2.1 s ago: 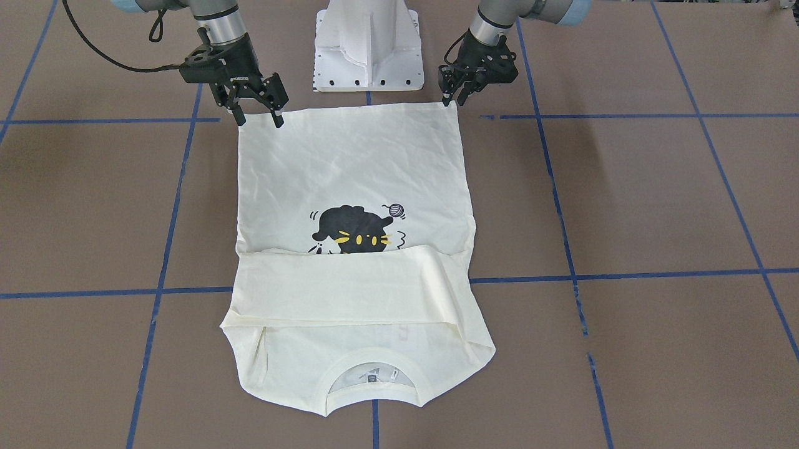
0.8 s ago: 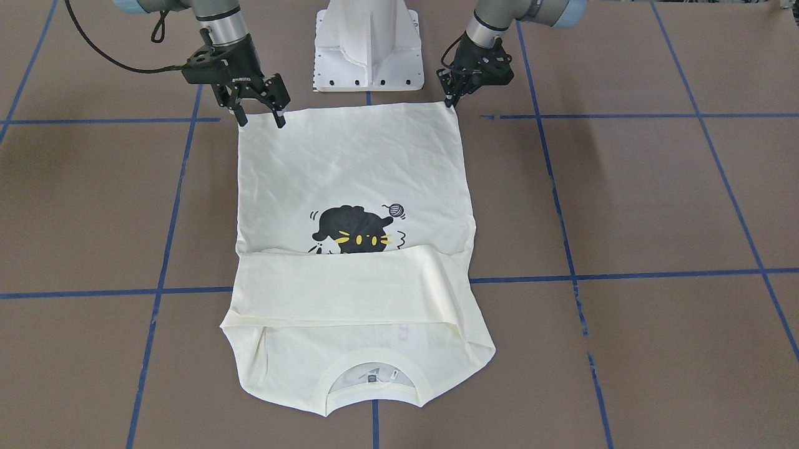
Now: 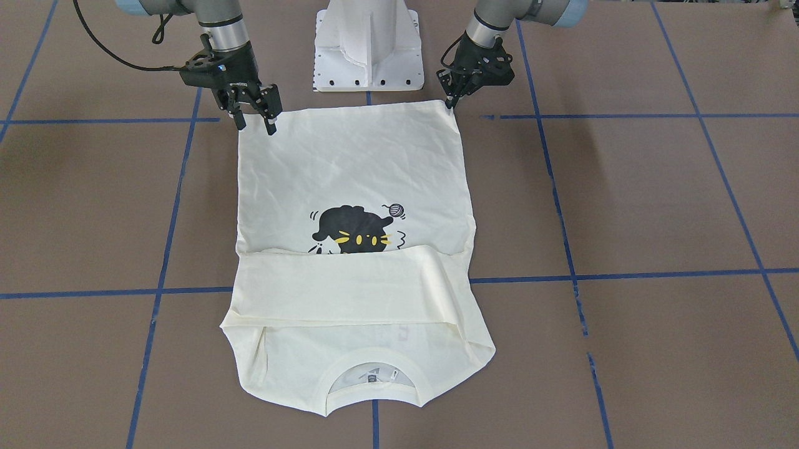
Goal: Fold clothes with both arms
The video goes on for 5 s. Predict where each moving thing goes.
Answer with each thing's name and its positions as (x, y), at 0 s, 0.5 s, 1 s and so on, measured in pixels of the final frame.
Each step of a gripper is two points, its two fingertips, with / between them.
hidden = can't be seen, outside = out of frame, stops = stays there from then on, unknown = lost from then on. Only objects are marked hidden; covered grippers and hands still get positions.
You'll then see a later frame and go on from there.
cream T-shirt with black cat print: (357, 256) (357, 256) (357, 256) (357, 256) (357, 256) (357, 255) (356, 230) (355, 204) (355, 179) (358, 219) (362, 248)
robot's left gripper: (448, 109)/(448, 109) (444, 106)/(444, 106) (436, 103)/(436, 103) (435, 102)/(434, 102) (434, 101)/(434, 101) (434, 101)/(433, 101) (433, 85)/(433, 85) (449, 13)/(449, 13) (460, 46)/(459, 46) (484, 119)/(483, 119) (496, 201)/(495, 201)
robot's right gripper: (273, 134)/(243, 129) (271, 126)/(243, 120) (261, 125)/(232, 118) (257, 122)/(231, 116) (254, 123)/(234, 118) (245, 122)/(244, 122) (242, 110)/(241, 110) (220, 45)/(219, 45) (230, 58)/(229, 58) (228, 143)/(227, 143) (226, 238)/(224, 237)

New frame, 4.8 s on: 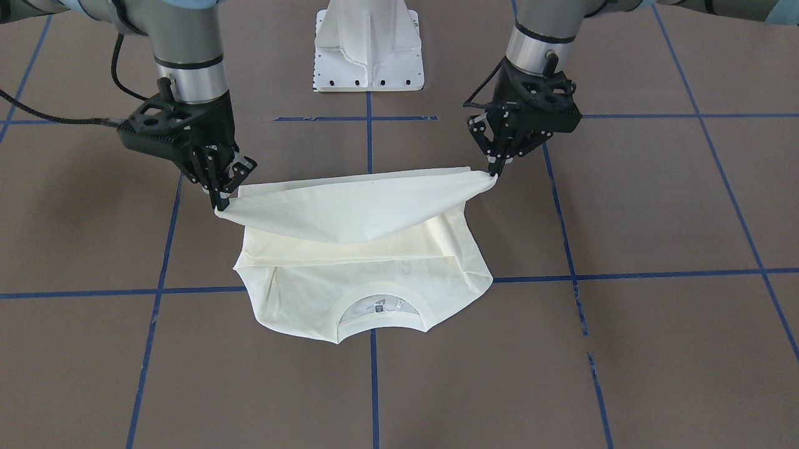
cream T-shirt with black cat print: (361, 247) (364, 251) (367, 256) (368, 258) (368, 258) (368, 258) (368, 258) (368, 258) (368, 258) (368, 258) (376, 261)
robot's left gripper: (494, 171)/(493, 171) (499, 256)/(499, 256) (505, 287)/(505, 287) (505, 288)/(504, 288) (509, 287)/(491, 285) (506, 236)/(462, 227) (483, 191)/(445, 185) (482, 188)/(453, 184) (473, 183)/(450, 180) (471, 183)/(451, 180) (464, 184)/(463, 184)
robot's right gripper: (222, 204)/(221, 204) (244, 300)/(243, 299) (244, 330)/(242, 329) (241, 331)/(239, 331) (247, 331)/(228, 327) (245, 311)/(193, 309) (244, 307)/(191, 306) stops

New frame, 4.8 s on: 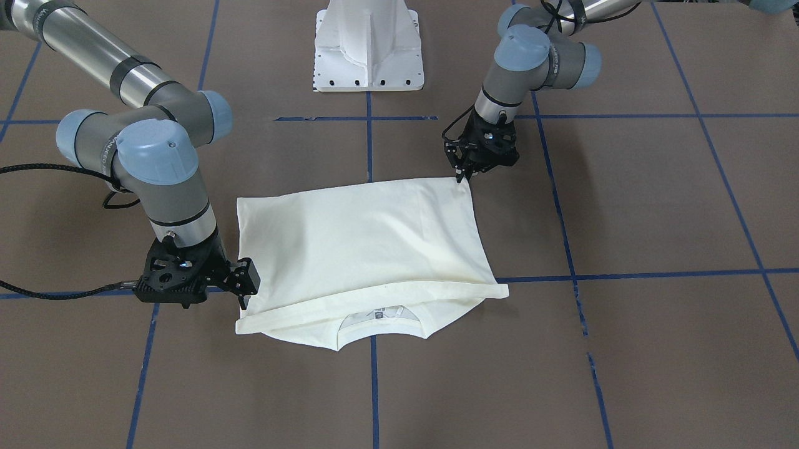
cream T-shirt with black cat print: (368, 258) (392, 267) (415, 276) (445, 303) (459, 314) stops
robot's left gripper: (464, 183)/(458, 182) (483, 196)/(482, 196) (550, 264)/(549, 264) (582, 350)/(581, 350) (599, 390)/(592, 389) (608, 372)/(564, 361) (611, 362)/(558, 348) stops
robot's right gripper: (243, 306)/(191, 305) (243, 305)/(191, 304) (244, 304)/(192, 303) (247, 304)/(194, 303) (256, 300)/(204, 300) (328, 302)/(281, 295) (371, 303)/(338, 294) (376, 297)/(349, 290) (375, 295)/(354, 290) (379, 297)/(362, 294) (371, 293)/(370, 293)

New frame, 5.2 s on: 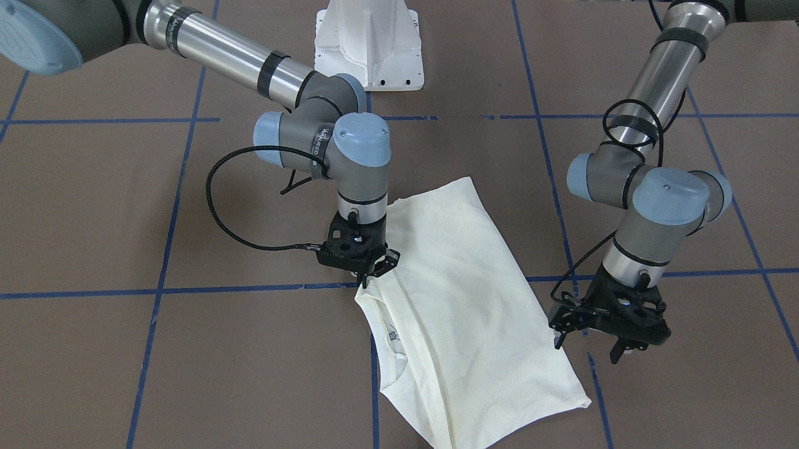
cream T-shirt with black cat print: (461, 318) (425, 302) (389, 286) (372, 278) (372, 278) (372, 278) (371, 278) (370, 277) (366, 276) (357, 272) (357, 272)
robot's left gripper: (610, 360)/(559, 346) (608, 359)/(556, 345) (606, 358)/(555, 345) (604, 358)/(553, 344) (604, 357)/(553, 344) (603, 356)/(552, 344) (603, 357)/(552, 344) (601, 356)/(550, 343) (593, 353)/(543, 340) (590, 351)/(540, 338) (575, 344)/(526, 331)
robot's right gripper: (363, 285)/(361, 285) (308, 245)/(306, 245) (301, 219)/(286, 218) (323, 183)/(279, 188) (330, 152)/(290, 159) (315, 163)/(301, 166) (311, 165)/(309, 165) (305, 169)/(304, 169) (280, 167)/(279, 167) (283, 160)/(279, 160) (308, 164)/(269, 166)

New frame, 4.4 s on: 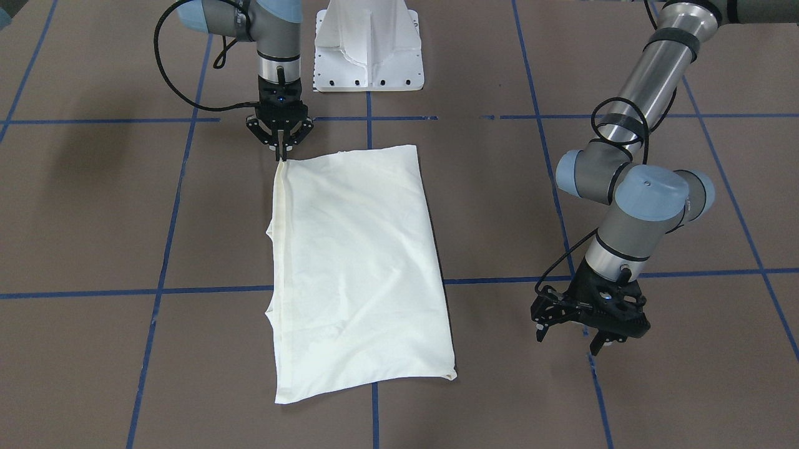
robot's left gripper: (590, 351)/(541, 339) (582, 348)/(533, 335) (512, 289)/(469, 278) (443, 179)/(406, 172) (425, 161)/(401, 162) (421, 154)/(400, 156) (415, 153)/(396, 155) (405, 155)/(404, 155) stops
robot's right gripper: (282, 160)/(280, 160) (302, 164)/(268, 165) (322, 157)/(282, 163) (310, 165)/(274, 168) (308, 168)/(272, 170) (307, 170)/(272, 171) (306, 173)/(271, 174) (304, 179)/(269, 180) (304, 180)/(273, 176) (307, 176)/(283, 166) (313, 176)/(291, 165)

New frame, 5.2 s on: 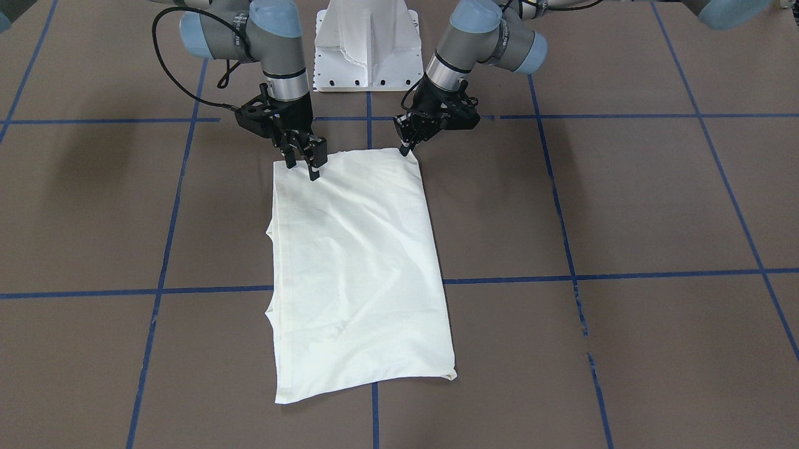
cream T-shirt with black cat print: (357, 272) (357, 272) (357, 272) (357, 272) (357, 272) (357, 271) (357, 271) (358, 252) (360, 200) (362, 180) (364, 202)
robot's left gripper: (404, 155)/(403, 155) (404, 155)/(403, 155) (403, 155)/(403, 155) (404, 155)/(403, 155) (403, 155)/(403, 155) (403, 155)/(402, 155) (403, 155)/(402, 155) (397, 133)/(396, 133) (406, 66)/(405, 65) (420, 88)/(419, 87) (445, 183)/(444, 183)
robot's right gripper: (314, 179)/(292, 168) (316, 182)/(295, 171) (314, 184)/(300, 177) (314, 185)/(299, 178) (313, 186)/(300, 180) (309, 185)/(307, 184) (309, 184)/(308, 184) (313, 161)/(312, 161) (309, 104)/(308, 104) (304, 109)/(303, 109) (313, 178)/(311, 178)

